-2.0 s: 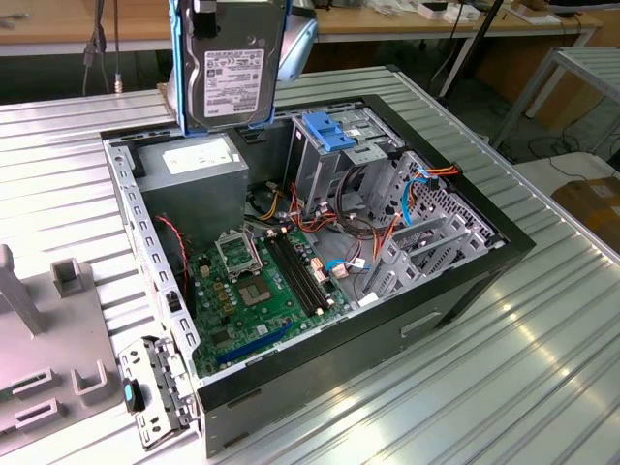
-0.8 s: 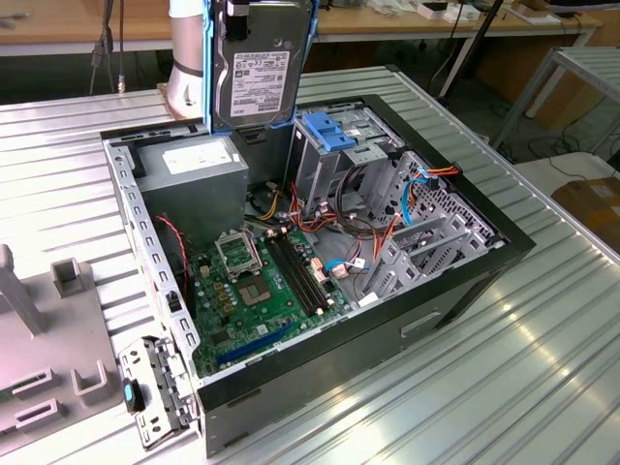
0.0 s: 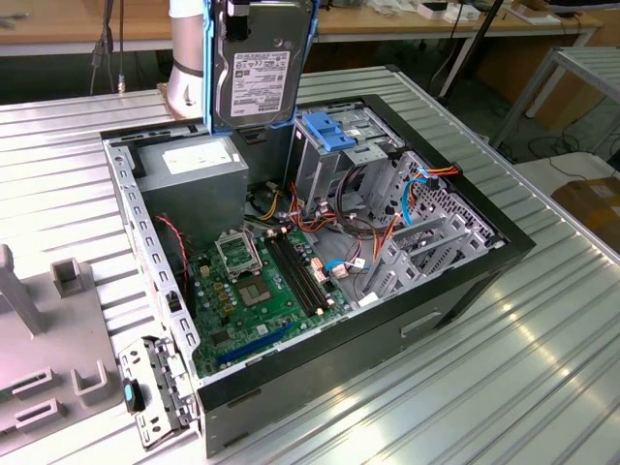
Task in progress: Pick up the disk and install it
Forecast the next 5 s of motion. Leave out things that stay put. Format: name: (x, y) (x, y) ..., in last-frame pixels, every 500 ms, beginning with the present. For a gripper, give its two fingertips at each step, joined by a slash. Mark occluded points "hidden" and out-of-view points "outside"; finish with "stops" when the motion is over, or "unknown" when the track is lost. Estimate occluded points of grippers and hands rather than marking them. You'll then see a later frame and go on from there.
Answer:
hard disk in blue caddy: (260, 62) (262, 65) (264, 68) (266, 71) (269, 75) (272, 78) (276, 85) (284, 95) (292, 106) (305, 124) (317, 139)
gripper: (227, 25)/(237, 39) (229, 28)/(239, 42) (232, 32)/(242, 46) (234, 34)/(244, 48) (237, 38)/(247, 52) (240, 41)/(250, 56) (244, 47)/(255, 63) (252, 58)/(264, 74) (259, 68)/(270, 84) (273, 89)/(287, 107) (285, 106)/(299, 124)

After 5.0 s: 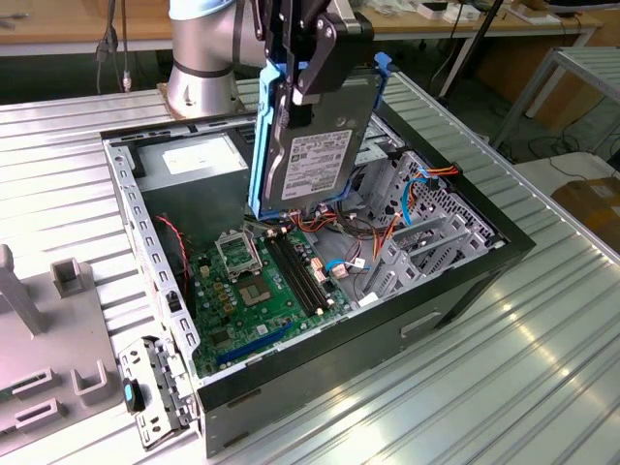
hard disk in blue caddy: (317, 139) (328, 149) (343, 157) (364, 161) (374, 162) (384, 164) (395, 167) (406, 169) (417, 172) (428, 173) (434, 174)
gripper: (285, 106)/(299, 124) (295, 120)/(310, 139) (310, 120)/(325, 139) (329, 127)/(345, 146) (343, 131)/(360, 149) (364, 132)/(381, 150) (379, 136)/(397, 154) (386, 143)/(404, 161) (401, 144)/(419, 161) (412, 144)/(430, 161) (418, 143)/(436, 160)

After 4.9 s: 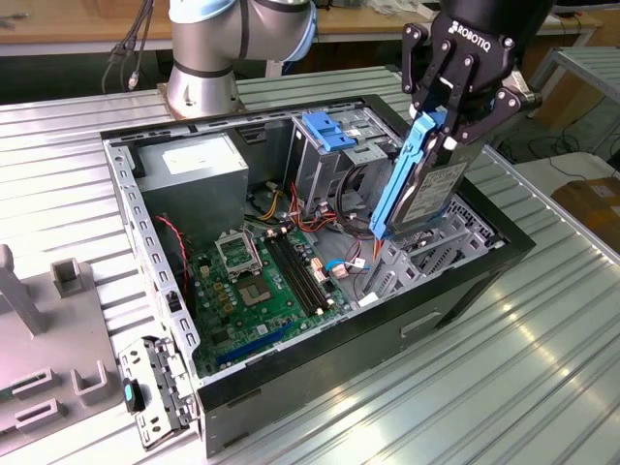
hard disk in blue caddy: (434, 173) (434, 175) (439, 179) (446, 181) (457, 183) (462, 184) (461, 184) (460, 185) (459, 186) stops
gripper: (418, 143)/(436, 160) (420, 145)/(438, 162) (422, 150)/(440, 167) (434, 151)/(452, 168) (447, 152)/(466, 168) (446, 153)/(465, 169) (444, 154)/(463, 170) (445, 155)/(464, 171) (445, 155)/(463, 171) stops

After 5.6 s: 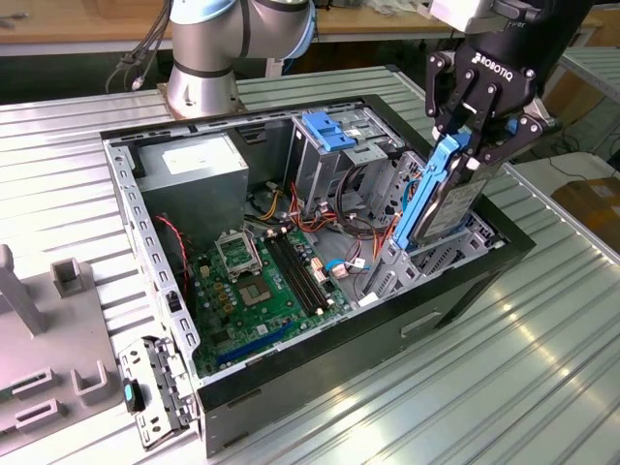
hard disk in blue caddy: (455, 193) (451, 199) (447, 205) (445, 209) (443, 212) (441, 215) (440, 217) (423, 244) (413, 260) stops
gripper: (440, 163)/(458, 179) (435, 172)/(452, 188) (431, 179)/(448, 195) (429, 182)/(446, 198) (426, 187)/(442, 203) (424, 191)/(440, 207) (423, 192)/(439, 208) (421, 190)/(441, 210) (422, 191)/(441, 210) (433, 198)/(438, 202) (448, 196)/(448, 197)

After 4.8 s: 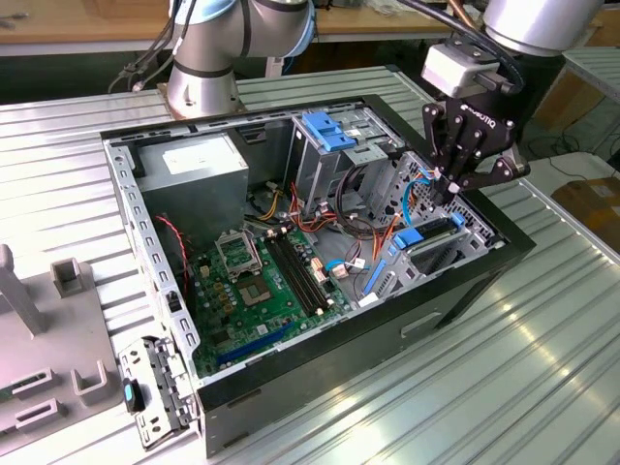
gripper: (444, 197)/(445, 197) (449, 196)/(449, 196) (449, 196)/(449, 196) (449, 196)/(449, 196) (450, 196)/(450, 196) (455, 194)/(455, 194) (462, 192)/(462, 192) (465, 190)/(465, 190) (468, 189)/(468, 189) stops

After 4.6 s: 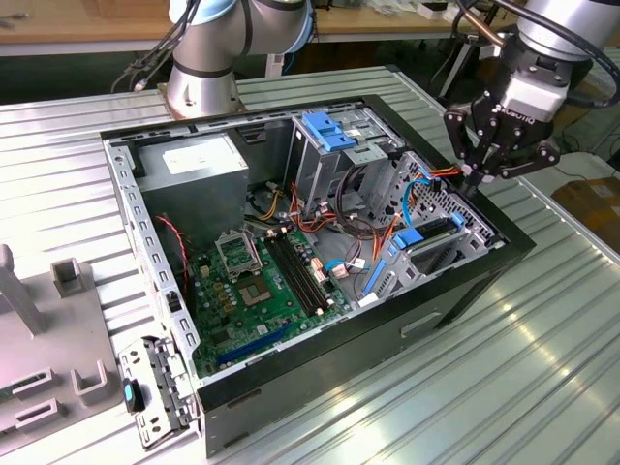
gripper: (469, 187)/(470, 187) (471, 185)/(471, 185) (468, 180)/(468, 180) (459, 172)/(460, 172) (455, 169)/(457, 169) (443, 164)/(471, 172) (443, 164)/(471, 171) (444, 163)/(472, 168) (442, 163)/(468, 167) stops

